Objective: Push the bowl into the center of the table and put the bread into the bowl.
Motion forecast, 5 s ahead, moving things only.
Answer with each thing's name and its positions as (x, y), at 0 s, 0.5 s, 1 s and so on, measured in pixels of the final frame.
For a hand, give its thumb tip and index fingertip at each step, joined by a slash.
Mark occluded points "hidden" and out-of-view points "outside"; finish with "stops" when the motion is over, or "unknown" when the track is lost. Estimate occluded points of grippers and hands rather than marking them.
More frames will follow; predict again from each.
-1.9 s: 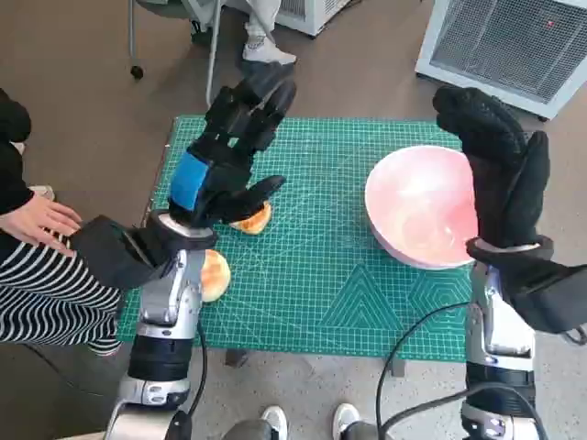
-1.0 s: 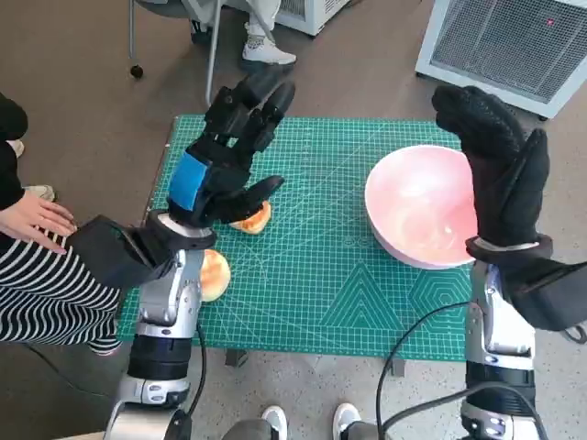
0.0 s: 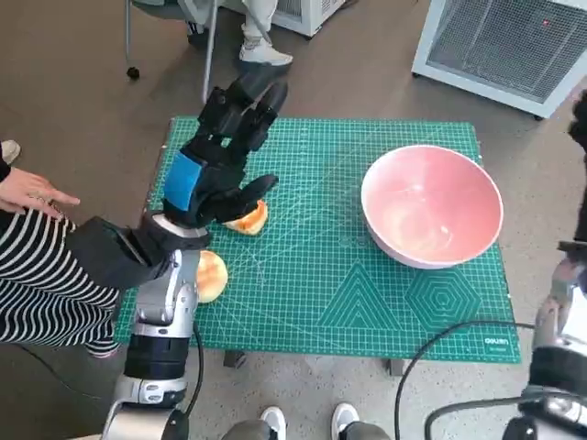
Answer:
pink bowl: (433, 207) (433, 207) (433, 207) (433, 207) (403, 209) (373, 212) (343, 211) (331, 209) stops
left robot hand: (275, 178)/(283, 85) (271, 177)/(279, 84) (263, 175)/(269, 81) (257, 179)/(262, 85) (249, 184)/(252, 92) (242, 189)/(242, 98) (234, 192)/(232, 102) (232, 194)/(228, 103) (240, 194)/(236, 104) (258, 194)/(260, 97) (270, 192)/(278, 86)
right robot hand: (585, 142)/(584, 93) outside (585, 172)/(578, 160) (581, 169)/(535, 161) (544, 161)/(498, 153) (508, 153)/(461, 144) (479, 147)/(432, 136) (479, 134)/(430, 123) (496, 102)/(443, 89) (495, 128)/(429, 97) (485, 142)/(414, 108)

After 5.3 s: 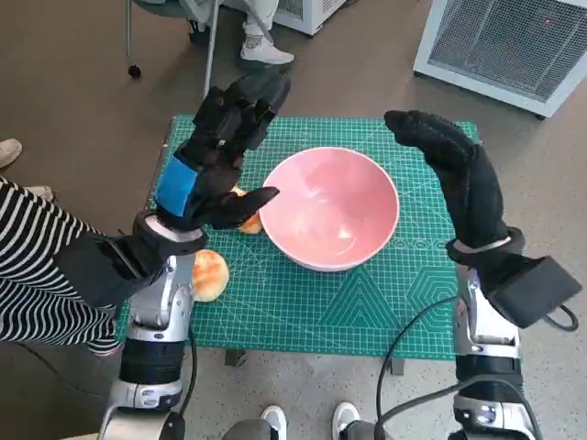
long ridged bread: (236, 207) (236, 207) (236, 207) (236, 207) (236, 207) (236, 207) (236, 207) hidden (230, 211) (218, 187) (227, 146)
left robot hand: (276, 191)/(287, 80) (271, 196)/(283, 80) (226, 212)/(258, 112) (191, 209)/(229, 125) (202, 219)/(244, 147) (216, 224)/(256, 164) (219, 233)/(256, 182) (220, 233)/(253, 190) (216, 229)/(243, 189) (206, 208)/(230, 172) (212, 167)/(242, 124)
right robot hand: (478, 147)/(406, 114) (477, 146)/(406, 113) (481, 145)/(412, 111) (484, 144)/(416, 111) (485, 147)/(418, 113) (489, 148)/(422, 114) (493, 152)/(427, 117) (497, 155)/(430, 120) stops

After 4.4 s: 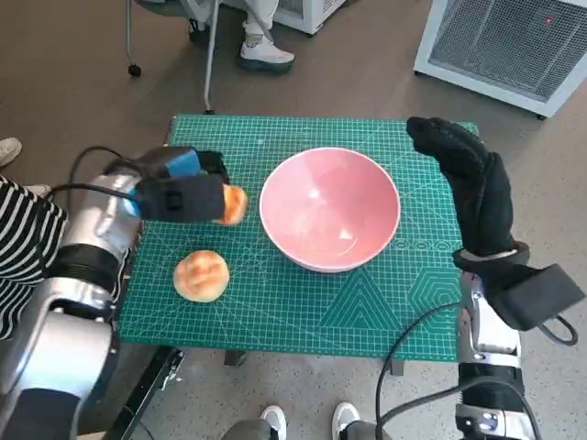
long ridged bread: (216, 195) (226, 155) (243, 128) (294, 157) (334, 188) (329, 230) (323, 220) (327, 216) stops
left robot hand: (205, 216)/(227, 181) (211, 175)/(239, 134) (225, 147)/(259, 102) (273, 171)/(312, 133) (312, 194)/(355, 161) (316, 215)/(360, 173) (297, 206)/(355, 155) (201, 231)/(256, 150) (149, 276)/(208, 192) (154, 301)/(214, 222) (170, 306)/(230, 235)
right robot hand: (494, 155)/(429, 120) (498, 154)/(431, 119) (502, 154)/(434, 118) (505, 155)/(437, 119) (509, 157)/(441, 120) (511, 165)/(446, 126) (515, 164)/(449, 124) (517, 170)/(451, 129) (509, 174)/(443, 133) stops

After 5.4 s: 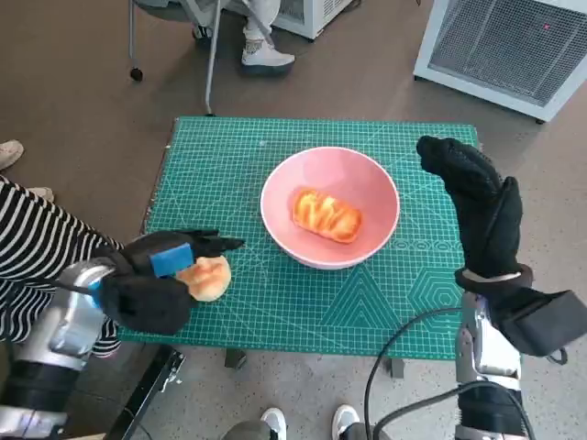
round bread bun: (202, 275) (202, 274) (201, 269) (204, 245) (252, 200) (301, 179) (319, 196) (318, 227) (319, 239) (322, 238) (324, 237)
left robot hand: (182, 307)/(242, 243) (191, 305)/(242, 256) (191, 291)/(234, 261) (200, 268)/(238, 238) (246, 227)/(289, 193) (294, 206)/(337, 173) (315, 206)/(356, 173) (316, 213)/(357, 175) (310, 203)/(344, 151) (299, 183)/(320, 111) (287, 163)/(296, 70)
right robot hand: (510, 180)/(445, 140) (508, 180)/(442, 143) (510, 177)/(444, 141) (509, 176)/(442, 141) (511, 173)/(443, 138) (513, 173)/(447, 137) (520, 175)/(453, 138) (529, 178)/(460, 139) (534, 165)/(464, 123) (535, 139)/(464, 95) (536, 114)/(465, 67)

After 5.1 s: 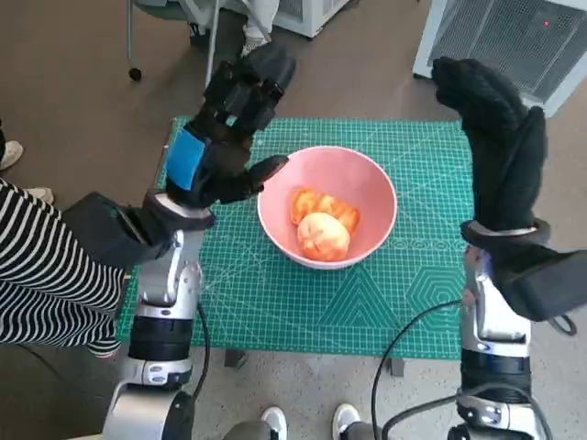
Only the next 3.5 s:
left robot hand: (285, 159)/(292, 62) (278, 160)/(289, 55) (277, 160)/(289, 56) (277, 157)/(290, 56) (283, 165)/(297, 59) (289, 173)/(305, 62) (293, 177)/(309, 64) (294, 178)/(310, 67)
right robot hand: (537, 109)/(465, 61) (522, 101)/(451, 56) (521, 98)/(450, 55) (525, 99)/(454, 56) (533, 108)/(461, 64) (542, 117)/(468, 72) (547, 122)/(472, 76) (550, 124)/(475, 78)

